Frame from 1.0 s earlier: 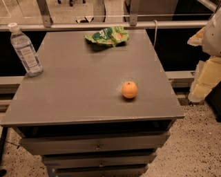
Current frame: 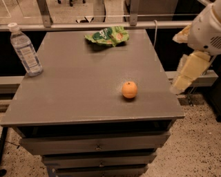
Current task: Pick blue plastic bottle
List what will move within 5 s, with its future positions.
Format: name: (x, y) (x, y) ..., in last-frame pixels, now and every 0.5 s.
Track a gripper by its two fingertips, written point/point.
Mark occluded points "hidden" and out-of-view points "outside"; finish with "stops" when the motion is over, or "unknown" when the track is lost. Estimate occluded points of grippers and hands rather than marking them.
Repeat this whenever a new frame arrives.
clear plastic bottle with blue label: (26, 52) (26, 52) (26, 52) (26, 52) (26, 52) (26, 52) (26, 52) (26, 52) (26, 52) (24, 51) (28, 44)
robot gripper: (174, 91)/(174, 39) (136, 78)/(142, 36) (116, 73)/(124, 35) (98, 67)/(108, 29) (63, 54)/(77, 18) (36, 51)/(55, 14) (19, 53)/(38, 15) (11, 57)/(31, 22) (4, 60)/(21, 30) (7, 52)/(17, 34) (12, 43)/(21, 28)

